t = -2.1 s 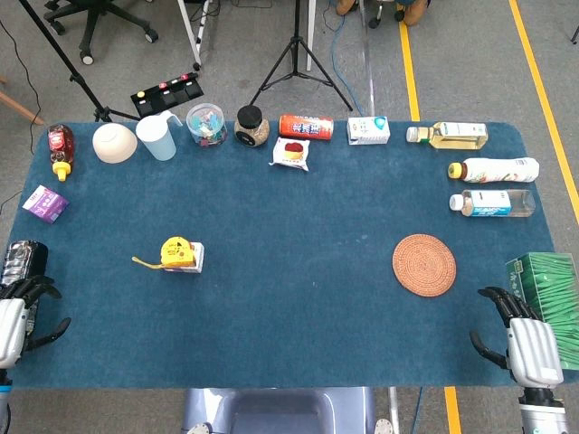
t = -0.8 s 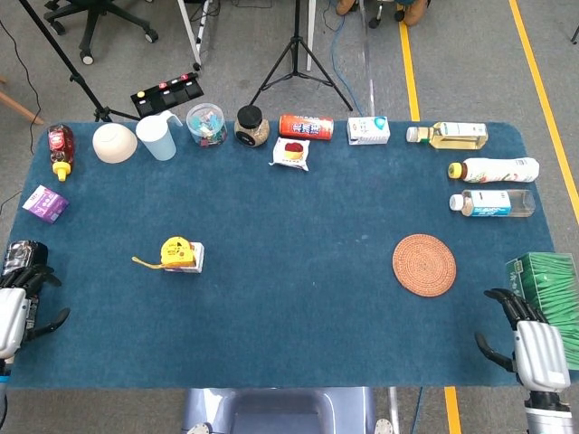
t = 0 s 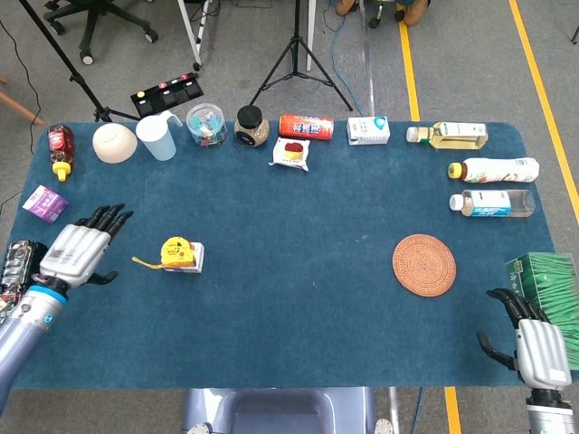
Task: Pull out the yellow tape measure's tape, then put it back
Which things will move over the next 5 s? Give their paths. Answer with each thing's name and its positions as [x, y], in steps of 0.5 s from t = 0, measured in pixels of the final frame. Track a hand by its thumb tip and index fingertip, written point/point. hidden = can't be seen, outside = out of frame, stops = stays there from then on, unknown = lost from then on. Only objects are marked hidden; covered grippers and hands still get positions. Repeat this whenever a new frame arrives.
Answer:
yellow tape measure: [177, 252] [177, 252] [177, 252] [178, 252] [179, 251] [180, 247] [183, 244] [210, 247] [248, 254] [274, 262] [290, 267]
left robot hand: [117, 273]/[132, 212] [143, 270]/[166, 215] [159, 272]/[180, 226] [170, 269]/[190, 229] [175, 267]/[191, 234] [177, 263]/[193, 232] [180, 261]/[197, 229] [204, 263]/[225, 232] [240, 269]/[264, 240] [265, 275]/[290, 247] [280, 280]/[307, 254]
right robot hand: [479, 333]/[487, 292] [483, 333]/[491, 292] [486, 333]/[495, 293] [489, 335]/[498, 295] [491, 335]/[501, 296] [488, 334]/[497, 294] [461, 328]/[468, 287] [415, 321]/[424, 275] [375, 318]/[384, 265] [353, 310]/[370, 252] [336, 302]/[358, 244]

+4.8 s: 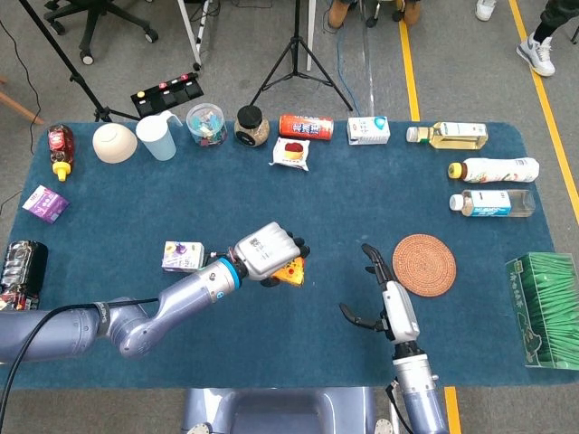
yellow tape measure: [288, 269] [294, 266] [302, 264] [308, 268] [308, 271] [304, 271] [301, 270] [293, 266] stops
left robot hand: [278, 281]/[305, 255] [284, 279]/[311, 253] [293, 278]/[317, 250] [301, 283]/[323, 255] [301, 287]/[323, 258] [297, 286]/[320, 258] [293, 285]/[315, 256] [285, 281]/[306, 252] [277, 277]/[298, 248] [278, 280]/[300, 251] [281, 279]/[303, 250]
right robot hand: [341, 305]/[363, 246] [329, 298]/[352, 242] [320, 295]/[343, 240] [316, 290]/[340, 237] [316, 288]/[339, 235] [316, 286]/[341, 234] [319, 284]/[343, 234] [325, 280]/[348, 233] [331, 277]/[352, 232] [332, 276]/[336, 260] [332, 276]/[333, 270]

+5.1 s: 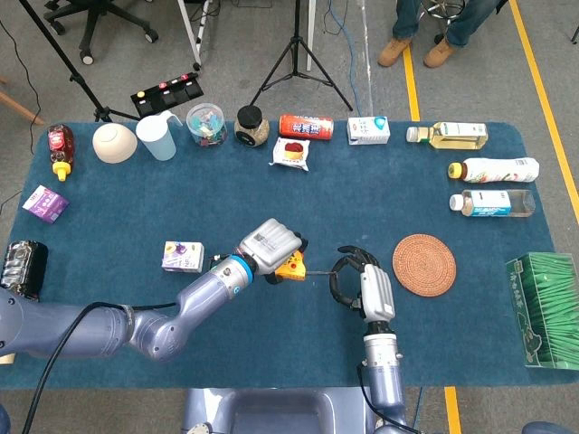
yellow tape measure: [289, 264] [282, 260] [256, 249] [216, 239] [189, 234] [178, 232] [192, 234] [221, 237] [242, 238] [231, 237] [194, 239]
left robot hand: [281, 278]/[304, 250] [275, 275]/[296, 246] [249, 265]/[271, 235] [210, 256]/[230, 225] [183, 252]/[202, 222] [173, 249]/[191, 218] [186, 251]/[204, 220] [215, 253]/[234, 224] [235, 254]/[255, 224] [224, 252]/[243, 222] [189, 256]/[206, 224]
right robot hand: [332, 276]/[333, 270] [336, 275]/[336, 270] [346, 273]/[347, 267] [361, 266]/[362, 262] [381, 261]/[383, 255] [393, 258]/[395, 253] [383, 258]/[385, 253] [351, 261]/[352, 256] [327, 272]/[334, 244] [332, 282]/[346, 219] [343, 279]/[356, 217]

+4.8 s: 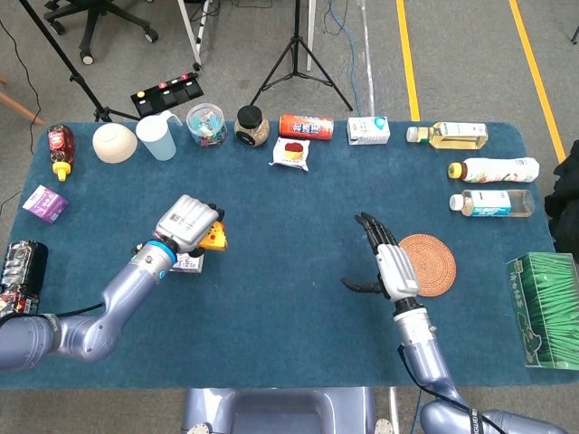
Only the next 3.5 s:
yellow tape measure: [210, 235] [171, 246] [175, 250] stops
left robot hand: [204, 250]/[222, 220] [166, 263]/[183, 231] [169, 267]/[187, 233] [172, 271]/[191, 234] [171, 272]/[192, 228] [162, 267]/[183, 217] [120, 258]/[123, 222] [61, 277]/[52, 260]
right robot hand: [342, 279]/[356, 217] [345, 279]/[357, 218] [347, 279]/[360, 218] [349, 279]/[363, 218] [350, 276]/[365, 217] [356, 274]/[369, 216] [388, 266]/[394, 224] [426, 270]/[430, 252]

